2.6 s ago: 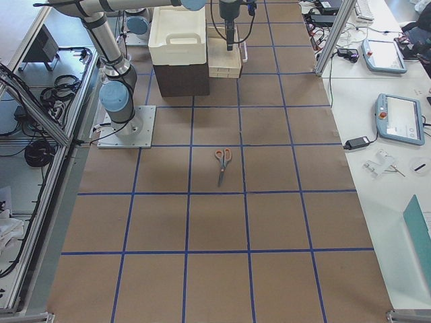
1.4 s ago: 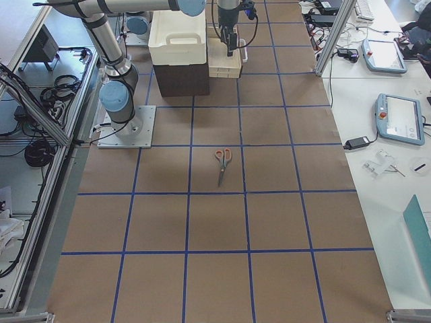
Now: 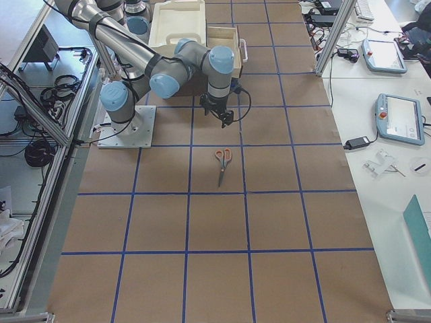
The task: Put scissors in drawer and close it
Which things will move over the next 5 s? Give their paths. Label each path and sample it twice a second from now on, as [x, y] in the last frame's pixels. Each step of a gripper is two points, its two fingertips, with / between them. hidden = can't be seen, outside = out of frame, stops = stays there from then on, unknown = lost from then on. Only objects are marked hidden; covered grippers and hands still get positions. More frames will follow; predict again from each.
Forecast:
robot's right gripper: [207, 113]/[223, 125] [209, 136]/[226, 146] [207, 151]/[226, 157] [210, 161]/[229, 162] [211, 164]/[229, 163] [211, 165]/[228, 164] [211, 166]/[228, 165] [213, 167]/[226, 166] [216, 168]/[224, 167] [218, 168]/[224, 167] [220, 165]/[226, 165]

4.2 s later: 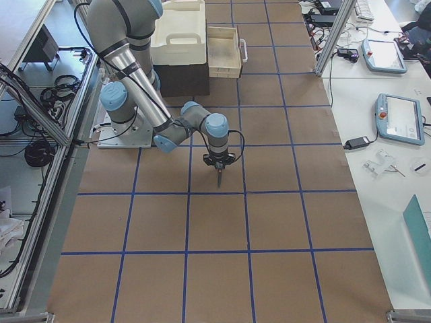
orange-handled scissors: [220, 164] [221, 162] [224, 158] [234, 137] [242, 115] [245, 93] [239, 73] [234, 54] [228, 40] [225, 40] [223, 42]
robot's right gripper: [217, 168]/[223, 167] [219, 167]/[225, 167] [221, 160]/[227, 160] [230, 143]/[237, 143] [237, 117]/[244, 116] [241, 92]/[248, 92] [237, 66]/[243, 66] [232, 50]/[238, 50] [224, 44]/[230, 44] [221, 43]/[227, 43] [219, 45]/[225, 45]

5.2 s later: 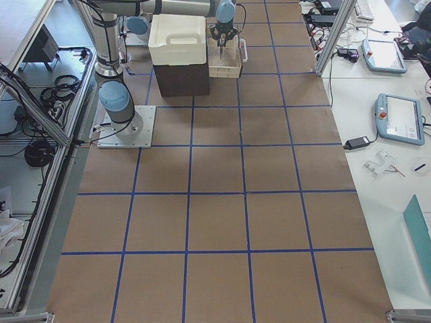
orange-handled scissors: [222, 42] [221, 46] [220, 49] [220, 50] stops
robot's left gripper: outside outside outside outside outside outside outside outside outside [258, 0]/[258, 8] [260, 23]/[260, 31]
robot's right gripper: [218, 45]/[224, 46] [217, 46]/[223, 47] [216, 47]/[223, 47] [212, 45]/[228, 46] [216, 42]/[232, 43] [222, 39]/[240, 40] [223, 38]/[242, 42] [224, 34]/[236, 43] [225, 29]/[232, 41] [232, 26]/[233, 39] [232, 28]/[232, 41]

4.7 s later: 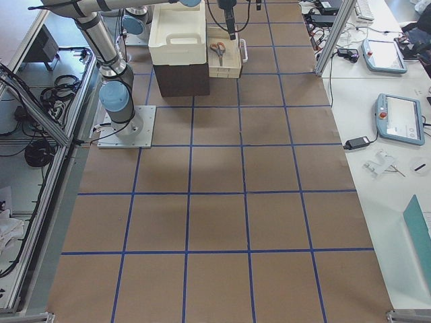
orange-handled scissors: [219, 52] [219, 52] [219, 52] [219, 52] [219, 52] [218, 52] [217, 52] [217, 51] [215, 51] [213, 51] [209, 51]
wooden drawer with white handle: [225, 52] [225, 52] [225, 52] [225, 52] [225, 52] [224, 52] [223, 52] [223, 51] [221, 51] [219, 51] [215, 51]
robot's left gripper: [259, 6]/[259, 14] [260, 29]/[260, 38] [256, 40]/[256, 49] [252, 42]/[252, 51] [250, 42]/[250, 51] [249, 42]/[248, 50] [246, 40]/[246, 49] [245, 39]/[245, 48] [245, 38]/[244, 47] [242, 37]/[241, 46] [239, 36]/[238, 45]
robot's right gripper: [232, 27]/[233, 40] [232, 29]/[232, 42] [234, 31]/[234, 44] [236, 35]/[236, 49] [232, 34]/[232, 47] stops

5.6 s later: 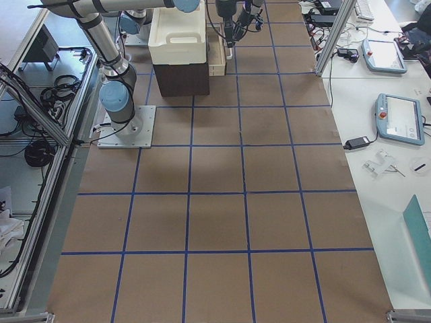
wooden drawer with white handle: [210, 50] [204, 50] [202, 50] [201, 50] [200, 50] [198, 50] stops
robot's left gripper: [232, 35]/[231, 44] [227, 34]/[226, 43] [223, 31]/[222, 41] [219, 30]/[218, 39] [216, 30]/[215, 39] [214, 29]/[213, 39] [211, 29]/[211, 38] [210, 28]/[209, 38] [208, 28]/[208, 37] [208, 28]/[208, 37] [215, 29]/[215, 38]

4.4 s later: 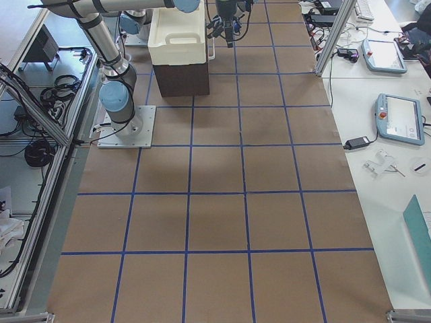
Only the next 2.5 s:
robot's left gripper: [207, 28]/[207, 37] [213, 29]/[212, 38] [224, 17]/[225, 26] outside/[228, 6] outside/[231, 0] outside

